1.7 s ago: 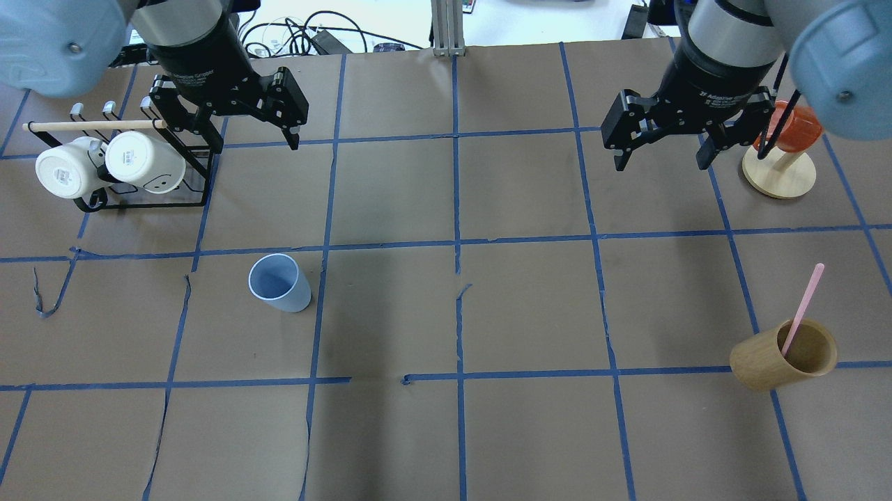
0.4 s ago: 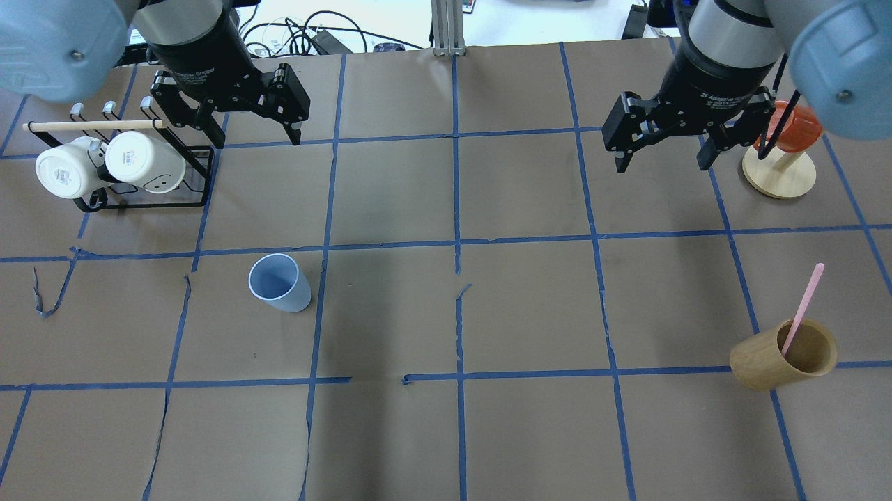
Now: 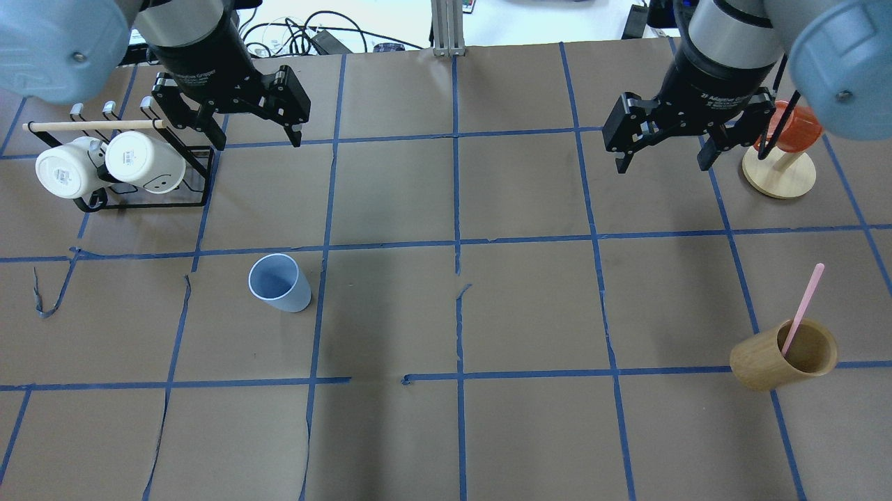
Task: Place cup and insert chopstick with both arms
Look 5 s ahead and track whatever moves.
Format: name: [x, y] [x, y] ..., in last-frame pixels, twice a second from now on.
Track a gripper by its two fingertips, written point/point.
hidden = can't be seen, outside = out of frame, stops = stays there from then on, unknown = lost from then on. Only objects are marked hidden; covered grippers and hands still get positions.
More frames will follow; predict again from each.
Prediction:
light blue cup: [280, 283] [280, 283] [280, 283] [280, 283] [282, 284] [272, 282] [271, 270] [336, 232] [419, 214] [452, 218] [461, 220]
robot's left gripper: [226, 147]/[295, 143] [230, 165]/[297, 162] [245, 229]/[303, 233] [249, 272]/[302, 277] [256, 275]/[302, 281] [270, 278]/[290, 280] [282, 271]/[284, 272] [352, 226]/[354, 226] [442, 204]/[444, 204] [475, 215]/[478, 214] [436, 195]/[471, 188]
robot's right gripper: [625, 164]/[700, 163] [625, 164]/[700, 163] [626, 163]/[701, 160] [632, 146]/[707, 143] [711, 144]/[786, 147] [786, 208]/[865, 217] [815, 275]/outside [788, 301]/[854, 313] [794, 304]/[823, 309] [793, 298]/[820, 303] [795, 298]/[813, 302]

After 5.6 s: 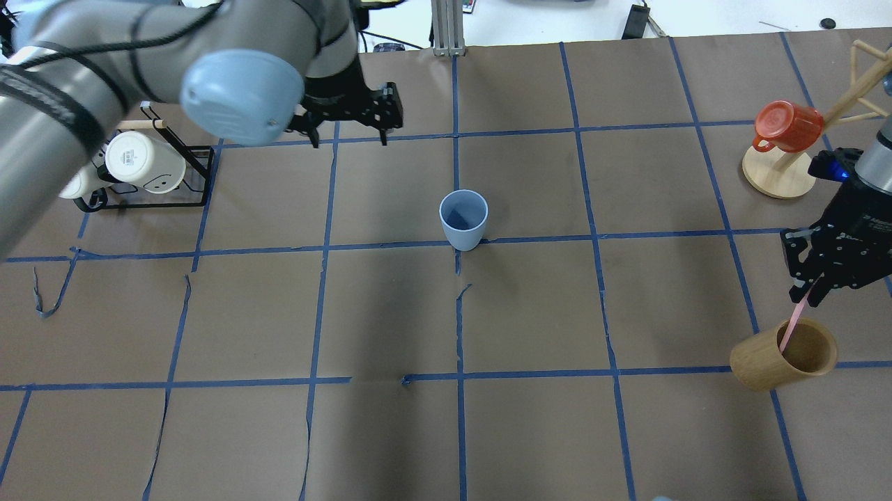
pink chopstick: [796, 316] [794, 316] [794, 317] [813, 302] [817, 256] [732, 191] [647, 127] [517, 127] [476, 162] [475, 183] [483, 199]
robot's left gripper: [315, 142]/[376, 139] [194, 138]/[264, 135] [214, 139]/[288, 132] [225, 138]/[303, 131] [216, 131]/[295, 123] stops
robot's right gripper: [794, 296]/[810, 299] [803, 289]/[813, 291] [808, 287]/[815, 289] [830, 274]/[837, 276] [873, 201]/[881, 202] [784, 102]/[793, 103] [633, 70]/[640, 71] [506, 104]/[513, 105] [477, 145]/[483, 146] [463, 139]/[499, 142] [508, 144]/[575, 144]

